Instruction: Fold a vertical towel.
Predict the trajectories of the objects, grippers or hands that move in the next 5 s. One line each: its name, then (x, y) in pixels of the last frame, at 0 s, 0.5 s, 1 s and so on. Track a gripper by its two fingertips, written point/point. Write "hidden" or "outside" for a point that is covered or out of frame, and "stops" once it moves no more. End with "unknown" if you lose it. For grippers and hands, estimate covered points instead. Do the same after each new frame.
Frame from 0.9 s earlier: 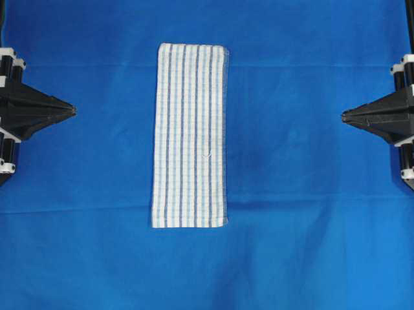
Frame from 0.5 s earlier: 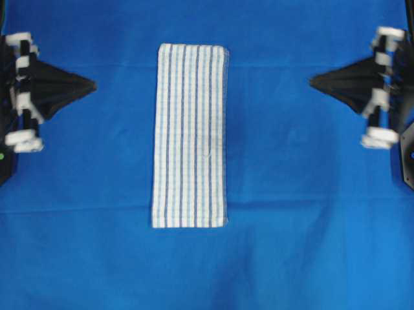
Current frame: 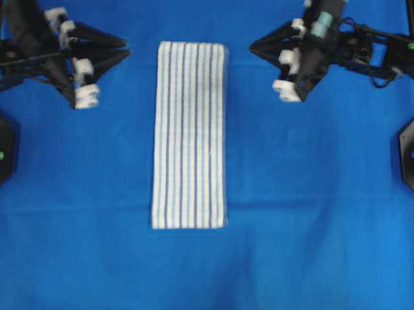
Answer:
blue and white striped towel: (191, 136) (191, 136) (191, 136) (191, 134) (196, 118) (200, 105) (201, 101) (201, 123) (200, 139) (200, 146) (200, 146)
robot's left gripper: (124, 44)/(130, 58) (149, 29)/(167, 58) (158, 31)/(176, 56) (167, 43)/(171, 48) (173, 37)/(176, 42) (180, 15)/(183, 20) (174, 7)/(178, 13) (166, 63)/(168, 70) (166, 136)/(166, 143) (168, 168)/(167, 175) (170, 170)/(169, 177)
robot's right gripper: (249, 58)/(256, 41) (226, 61)/(241, 32) (220, 64)/(235, 36) (221, 55)/(227, 43) (224, 51)/(230, 39) (235, 25)/(243, 13) (235, 13)/outside (242, 70)/(247, 54) (241, 141)/(243, 125) (239, 176)/(240, 160) (237, 177)/(239, 161)

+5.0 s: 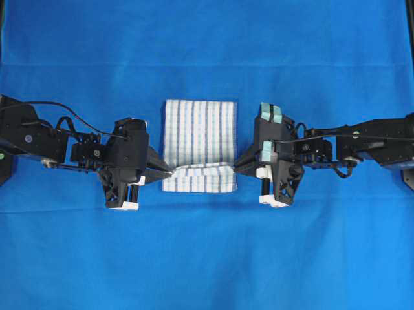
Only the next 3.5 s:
robot's left gripper: (170, 170)/(169, 177) (170, 163)/(167, 192) (155, 135)/(152, 169) (84, 101)/(80, 141) (46, 101)/(43, 137) stops
robot's right gripper: (237, 177)/(238, 161) (236, 195)/(237, 160) (244, 174)/(243, 130) (323, 134)/(321, 84) (362, 132)/(364, 88) (357, 134)/(360, 92) stops

